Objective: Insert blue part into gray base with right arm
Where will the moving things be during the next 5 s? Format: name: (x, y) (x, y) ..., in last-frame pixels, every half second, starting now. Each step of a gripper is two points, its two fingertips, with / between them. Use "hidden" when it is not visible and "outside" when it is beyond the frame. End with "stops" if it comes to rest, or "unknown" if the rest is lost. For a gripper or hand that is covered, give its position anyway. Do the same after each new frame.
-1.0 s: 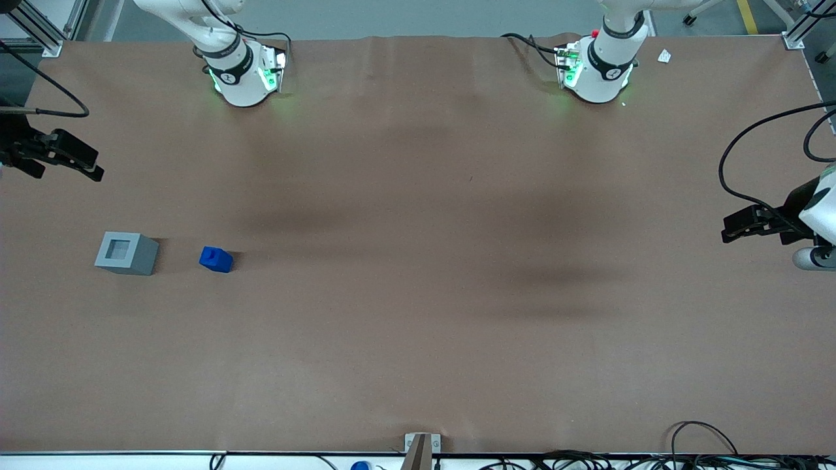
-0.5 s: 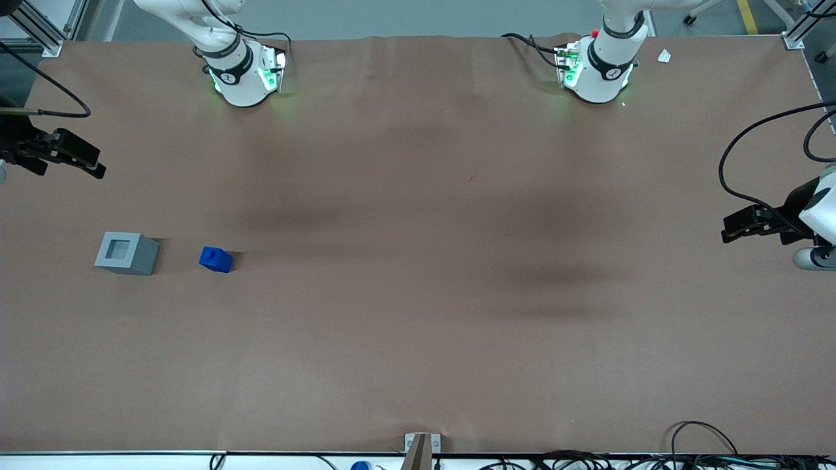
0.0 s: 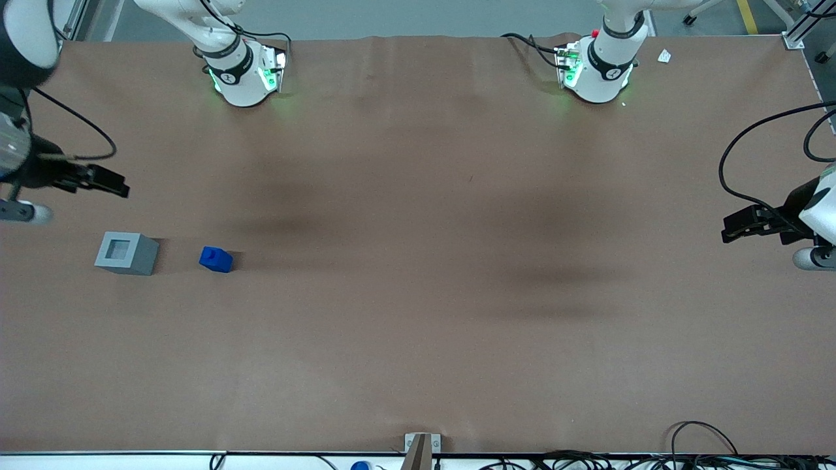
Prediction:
blue part: (217, 260) (217, 260) (217, 260) (217, 260) (217, 260) (215, 260) (213, 260) (170, 252) (118, 243) (110, 242) (111, 242)
gripper: (79, 189)/(126, 192) (134, 230)/(174, 233) (181, 254)/(217, 255) (192, 256)/(226, 258) (194, 256)/(220, 259) (199, 257)/(218, 259) (199, 259)/(217, 260) (155, 255)/(173, 257) (97, 241)/(115, 242) stops

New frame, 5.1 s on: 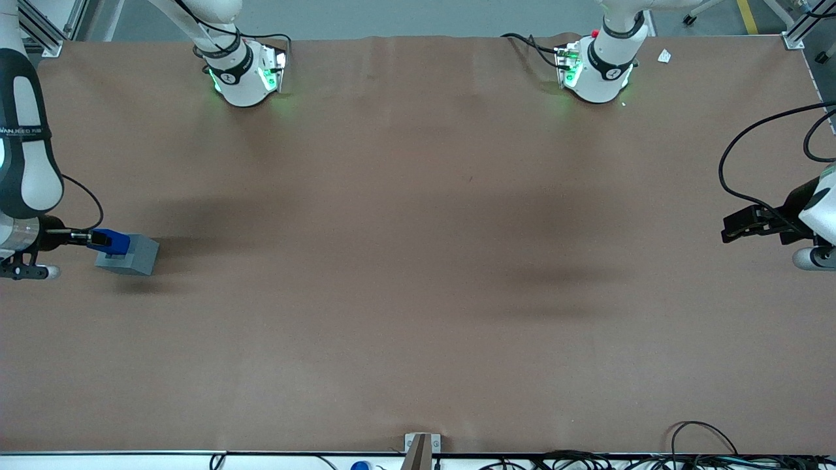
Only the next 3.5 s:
gripper: (91, 241)/(110, 242) (90, 245)/(109, 246) (92, 247)/(111, 248) (88, 247)/(116, 248) (59, 238)/(95, 239) (31, 201)/(76, 201) (42, 167)/(94, 164) (28, 166)/(81, 166)

